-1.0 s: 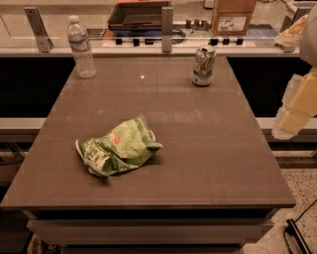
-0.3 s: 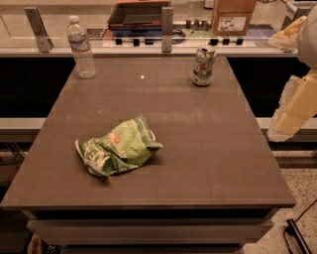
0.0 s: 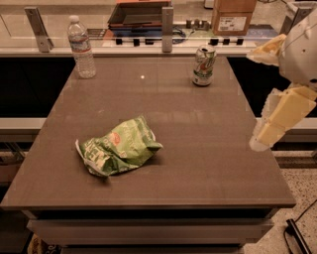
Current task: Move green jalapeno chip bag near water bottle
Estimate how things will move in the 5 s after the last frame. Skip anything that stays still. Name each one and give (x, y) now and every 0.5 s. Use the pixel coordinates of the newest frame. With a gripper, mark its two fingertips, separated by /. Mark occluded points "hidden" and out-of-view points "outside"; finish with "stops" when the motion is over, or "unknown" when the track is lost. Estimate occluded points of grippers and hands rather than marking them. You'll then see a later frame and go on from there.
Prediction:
green jalapeno chip bag: (119, 148) (119, 148) (119, 148) (119, 148) (119, 148) (119, 148) (117, 149) (114, 151) (109, 154) (106, 154) (105, 153)
robot gripper with yellow fingers: (256, 146)/(248, 56) (223, 155)/(217, 71) (191, 161)/(191, 80) (168, 162)/(171, 85) (167, 161)/(170, 85) (157, 163)/(159, 93) (144, 167)/(145, 103) (131, 172)/(130, 114) (123, 173)/(121, 127) (121, 169)/(122, 133) (120, 166)/(122, 136)

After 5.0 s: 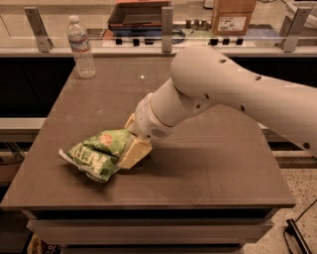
green jalapeno chip bag: (105, 153) (106, 147) (113, 122) (120, 95) (123, 71) (128, 59) (133, 56) (130, 61) (126, 66) stops
robot gripper with yellow fingers: (120, 166)/(122, 136) (121, 159)/(123, 130) (124, 132)/(127, 110) (126, 104)/(129, 87) (127, 80)/(129, 63) (131, 67)/(132, 52) (135, 63)/(136, 49) (133, 68)/(133, 54) (129, 73)/(129, 59) (129, 74)/(129, 58) (128, 76)/(128, 58)

